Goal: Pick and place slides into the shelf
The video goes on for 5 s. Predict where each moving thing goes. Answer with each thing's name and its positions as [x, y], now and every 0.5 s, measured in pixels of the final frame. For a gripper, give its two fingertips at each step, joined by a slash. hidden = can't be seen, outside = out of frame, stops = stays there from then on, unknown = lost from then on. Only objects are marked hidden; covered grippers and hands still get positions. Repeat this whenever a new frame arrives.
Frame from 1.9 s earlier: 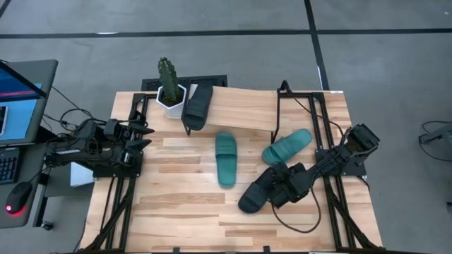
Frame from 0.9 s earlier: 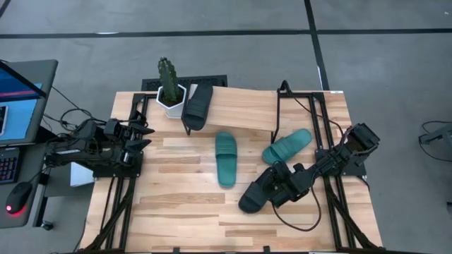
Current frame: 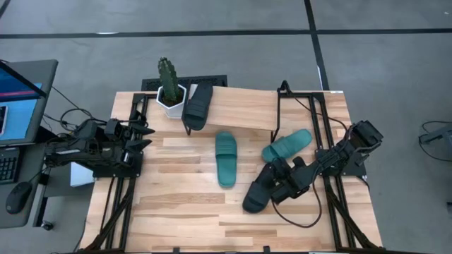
black slide sandal: [260, 188] [263, 183] [265, 176] [266, 170] [267, 164] [266, 162] [263, 159] [254, 152] [254, 155] [251, 156] [247, 159]
robot's left gripper: [155, 132]/[152, 140] [157, 133]/[155, 141] [159, 134]/[157, 143] [160, 129]/[158, 136] [169, 141]/[166, 149] [188, 175]/[184, 183] [208, 186]/[207, 191] [228, 183]/[227, 185] [231, 185]/[230, 186] [232, 191]/[232, 190] [234, 188]/[234, 187]
robot's right gripper: [276, 169]/[276, 169] [277, 161]/[277, 161] [279, 150]/[279, 150] [281, 140]/[281, 140] [279, 141]/[279, 141] [279, 139]/[279, 139] [276, 134]/[276, 134] [269, 126]/[269, 126] [268, 127]/[268, 127] [265, 129]/[265, 129] [260, 130]/[260, 130]

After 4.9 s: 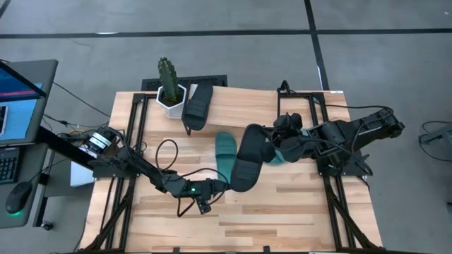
black slide sandal: [248, 158] [244, 165] [241, 164] [240, 164] [237, 158] [234, 153] [221, 135] [220, 118] [220, 109] [224, 108] [224, 99]
robot's left gripper: [234, 188]/[234, 187] [234, 188]/[234, 187] [234, 187]/[234, 186] [234, 185]/[234, 185] [233, 180]/[233, 180] [232, 174]/[231, 175] [211, 155]/[211, 156] [212, 135]/[212, 136] [211, 126]/[211, 127] [216, 123]/[216, 124] [218, 110]/[218, 111]
robot's right gripper: [261, 129]/[261, 129] [253, 135]/[253, 135] [247, 135]/[247, 135] [247, 135]/[247, 135] [249, 137]/[255, 130] [277, 123]/[287, 116] [280, 120]/[290, 114] [276, 124]/[286, 118] [277, 145]/[285, 138] [275, 153]/[282, 146] [274, 154]/[282, 147]

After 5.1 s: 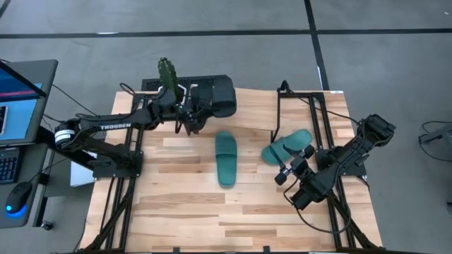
black slide sandal: [224, 97] [223, 98] [225, 101] [226, 105] [225, 114] [223, 118] [226, 120] [225, 117] [224, 116] stops
robot's left gripper: [218, 109]/[218, 111] [217, 109]/[217, 111] [220, 111]/[220, 113] [221, 118]/[221, 119] [220, 128]/[220, 130] [217, 133]/[217, 134] [222, 136]/[221, 137] [222, 133]/[221, 134] [221, 131]/[221, 132] [221, 129]/[221, 132] [220, 125]/[220, 132]

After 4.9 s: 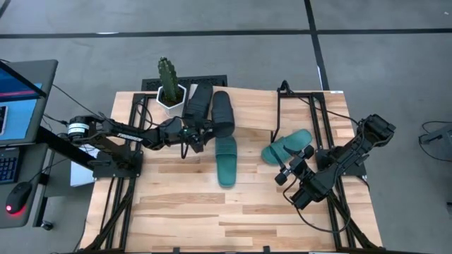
robot's left gripper: [220, 125]/[220, 132] [219, 124]/[219, 133] [219, 126]/[219, 134] [219, 128]/[219, 136] [220, 131]/[219, 139] [218, 137]/[217, 143] [209, 173]/[209, 184] [209, 181]/[206, 193] [216, 160]/[216, 160] [223, 150]/[223, 150] [226, 154]/[226, 154]

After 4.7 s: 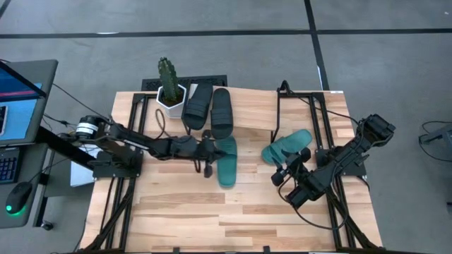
robot's left gripper: [228, 154]/[228, 154] [225, 150]/[225, 150] [220, 146]/[220, 146] [225, 148]/[225, 148] [222, 137]/[222, 137] [219, 131]/[219, 131] [219, 135]/[219, 135] [228, 111]/[228, 111] [236, 107]/[236, 107] [230, 98]/[230, 98] [221, 89]/[221, 89]

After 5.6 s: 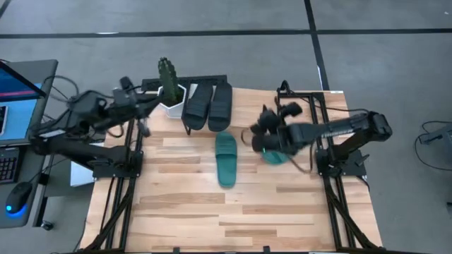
robot's left gripper: [166, 96]/[166, 96] [141, 105]/[141, 105] [146, 116]/[146, 116] [147, 118]/[147, 118] [148, 122]/[148, 122] stops
robot's right gripper: [265, 106]/[274, 100] [266, 78]/[276, 73] [235, 97]/[238, 88] [244, 93]/[249, 86] [242, 99]/[242, 98] [236, 100]/[236, 100] [231, 100]/[231, 100] [237, 98]/[237, 98] [233, 118]/[233, 118] [254, 121]/[254, 121] [278, 135]/[278, 135]

